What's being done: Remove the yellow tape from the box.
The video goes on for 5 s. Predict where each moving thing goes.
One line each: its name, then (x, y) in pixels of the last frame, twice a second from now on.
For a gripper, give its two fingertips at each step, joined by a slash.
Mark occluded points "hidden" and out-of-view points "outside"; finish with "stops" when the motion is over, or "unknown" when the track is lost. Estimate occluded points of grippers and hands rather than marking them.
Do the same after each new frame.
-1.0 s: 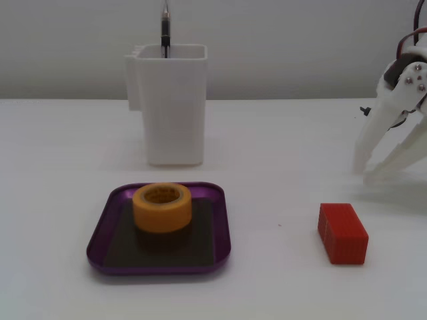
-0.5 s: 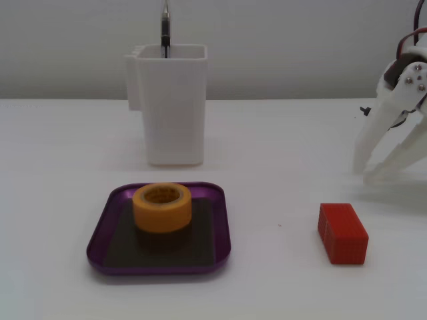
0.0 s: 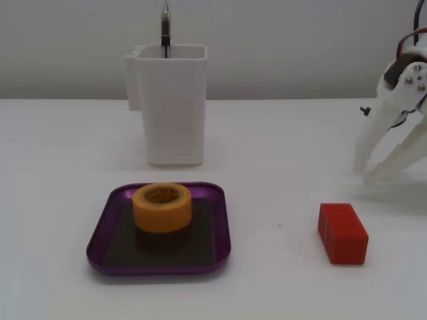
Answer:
yellow tape roll: (162, 207) (162, 207) (162, 207) (162, 207) (162, 207) (163, 208) (169, 197) (161, 127) (227, 79) (299, 138) (328, 186)
white robot gripper: (358, 172)/(366, 181) (343, 125)/(354, 138) (315, 101)/(338, 114) (269, 129)/(311, 131) (185, 169)/(231, 169) (165, 203)/(211, 207) (178, 192)/(207, 202) (170, 122)/(196, 136) (234, 72)/(260, 88) (305, 133)/(328, 147) (335, 181)/(357, 193)

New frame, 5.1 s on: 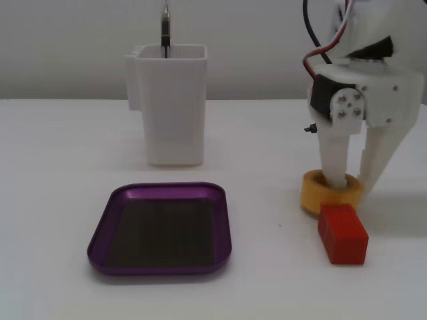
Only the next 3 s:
yellow tape roll: (332, 193) (323, 194) stops
white robot gripper: (338, 189)/(360, 200) (314, 158)/(346, 162) (314, 81)/(349, 93) (333, 101)/(361, 121) (346, 155)/(364, 170) (357, 168)/(366, 178) (358, 169)/(366, 177)

